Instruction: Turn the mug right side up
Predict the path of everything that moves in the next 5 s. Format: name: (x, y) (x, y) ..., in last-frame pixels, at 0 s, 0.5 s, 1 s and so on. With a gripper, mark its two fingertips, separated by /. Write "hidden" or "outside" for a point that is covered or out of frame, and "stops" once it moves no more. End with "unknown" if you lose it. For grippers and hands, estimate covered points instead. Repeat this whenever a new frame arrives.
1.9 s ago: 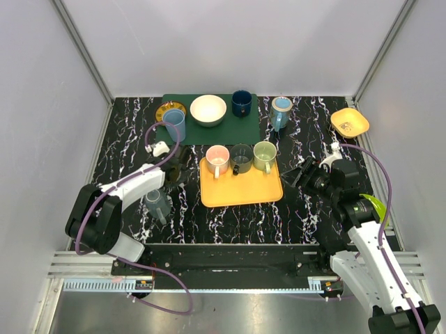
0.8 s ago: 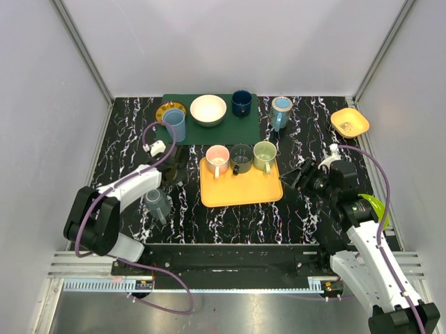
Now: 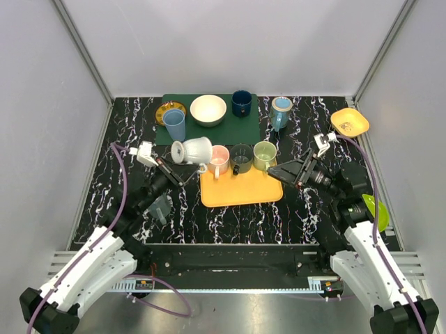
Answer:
white footed mug: (193, 151) (220, 150) (227, 149) (225, 143) (228, 146) (246, 155) (265, 169) (269, 182) stops
left gripper: (200, 166)/(197, 169) (223, 167)/(220, 170) (230, 168)/(227, 170) (229, 163)/(226, 167) (224, 166)/(224, 171) (209, 172)/(211, 178) (193, 180)/(191, 187) (187, 187)/(183, 197) (176, 187)/(171, 203) (175, 195)/(167, 210) (174, 202)/(163, 215)
right gripper: (267, 169)/(269, 174) (244, 173)/(244, 178) (232, 172)/(230, 178) (228, 169)/(226, 173) (231, 171)/(230, 174) (247, 177)/(246, 180) (267, 186)/(265, 189) (273, 195)/(270, 197) (270, 187)/(267, 194) (264, 179)/(265, 188) (261, 178)/(263, 186)

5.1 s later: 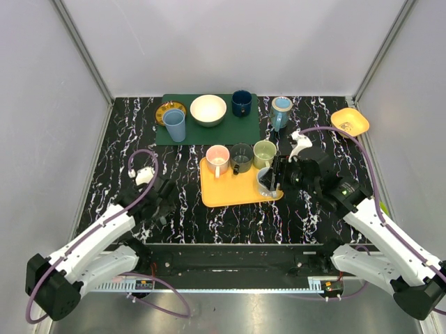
grey mug with cream interior: (158, 204) (160, 203) (162, 202) (170, 201) (182, 216) (184, 221) hidden (184, 220) (185, 219) (175, 218) (172, 219)
left gripper: (173, 204)/(162, 216) (171, 209)/(164, 215) (172, 205)/(167, 211) (174, 192)/(170, 201) (176, 184)/(170, 195) (184, 194)/(178, 204) (209, 229)/(199, 236) (209, 239)/(199, 241) (206, 238)/(197, 240) (198, 237)/(190, 240) (190, 232)/(183, 238)
right gripper: (261, 178)/(263, 186) (259, 179)/(261, 186) (257, 180)/(258, 186) (248, 182)/(247, 187) (242, 183)/(241, 188) (239, 187)/(238, 192) (240, 191)/(239, 195) (247, 194)/(245, 199) (248, 195)/(247, 199) stops

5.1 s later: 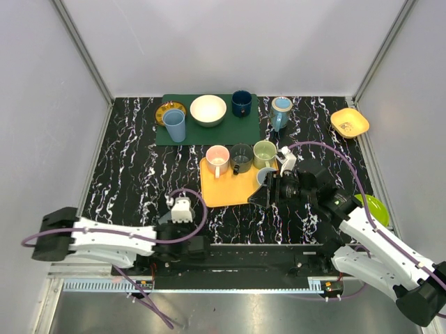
grey mug with cream interior: (173, 219) (181, 207) (185, 198) (171, 188) (181, 184) (191, 180) (192, 175) (196, 171) (201, 169) (201, 168) (207, 168)
left gripper: (189, 231)/(182, 237) (192, 217)/(187, 223) (194, 207)/(192, 211) (182, 194)/(180, 198) (191, 190)/(189, 194) (200, 187)/(198, 190) (202, 181)/(200, 185) (205, 178)/(203, 182) (210, 175)/(208, 179) (212, 175)/(210, 180) (204, 177)/(207, 179)
right gripper: (249, 197)/(248, 201) (247, 198)/(246, 202) (246, 198)/(245, 202) (244, 199)/(243, 202) (227, 196)/(228, 201) (208, 191)/(212, 199) (204, 194)/(209, 202) (204, 193)/(208, 202) (207, 190)/(210, 199) (210, 189)/(211, 195) (213, 187)/(215, 191)

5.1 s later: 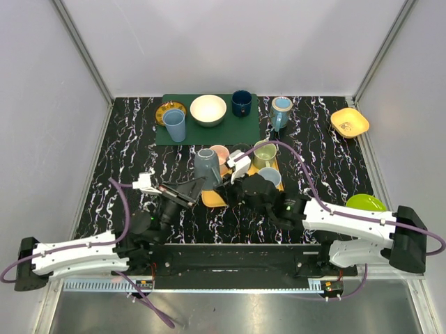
grey mug with cream interior: (208, 168) (219, 174) (227, 175) (225, 179) (223, 177) (221, 174) (223, 172) (228, 171) (224, 172) (212, 169) (195, 163)
left gripper: (203, 177)/(206, 179) (194, 178)/(198, 182) (197, 181)/(197, 187) (206, 188)/(210, 192) (211, 188)/(215, 191) (215, 185)/(217, 189) (222, 184)/(223, 188) (229, 186)/(230, 189) (224, 187)/(226, 190) (214, 185)/(215, 188) (201, 178)/(203, 181)
right gripper: (214, 187)/(216, 191) (225, 189)/(227, 192) (231, 186)/(234, 187) (238, 189)/(242, 188) (238, 189)/(242, 187) (236, 187)/(240, 186) (237, 187)/(241, 186) (238, 187)/(242, 187) (235, 189)/(239, 188) (234, 190)/(238, 191) (250, 177)/(255, 193)

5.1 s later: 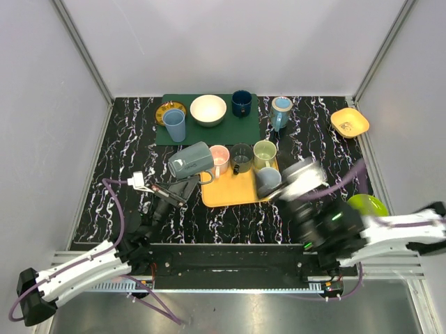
grey mug with cream interior: (191, 161) (199, 154) (201, 153) (209, 152) (212, 151) (213, 149) (210, 145) (209, 143) (209, 148) (216, 152) (230, 159)
left gripper: (198, 176)/(199, 179) (205, 171)/(206, 174) (206, 170)/(208, 172) (213, 168)/(214, 171) (216, 168)/(217, 170) (218, 166)/(219, 169) (216, 163)/(217, 165) (216, 161)/(217, 164) (215, 168)/(217, 170) (212, 176)/(214, 179) (201, 185)/(204, 188)
right gripper: (254, 174)/(259, 193) (225, 166)/(234, 173) (258, 122)/(261, 131) (245, 166)/(246, 172) (232, 174)/(231, 179) (225, 164)/(223, 168) (221, 162)/(220, 165) (220, 161)/(219, 165) (220, 166)/(220, 169) (226, 169)/(225, 172) (239, 174)/(237, 177)

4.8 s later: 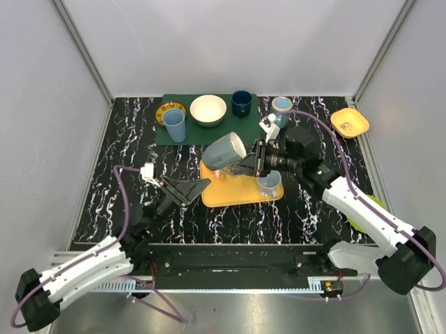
grey mug with cream interior: (224, 152) (238, 170) (239, 177) (241, 181) (242, 184) stops
left gripper: (208, 179)/(210, 182) (192, 193)/(194, 196) (185, 192)/(187, 196) (178, 191)/(179, 196) (173, 190)/(173, 196) (173, 191)/(173, 196) (174, 190)/(174, 195) (183, 186)/(182, 193) (187, 185)/(184, 192) stops
right gripper: (231, 168)/(231, 171) (248, 185)/(246, 188) (249, 190)/(246, 193) (250, 193)/(247, 195) (253, 192)/(249, 194) (260, 155)/(261, 163) (277, 123)/(283, 131) (273, 120)/(282, 124) (273, 121)/(281, 122) (274, 121)/(280, 122) (280, 125)/(285, 126)

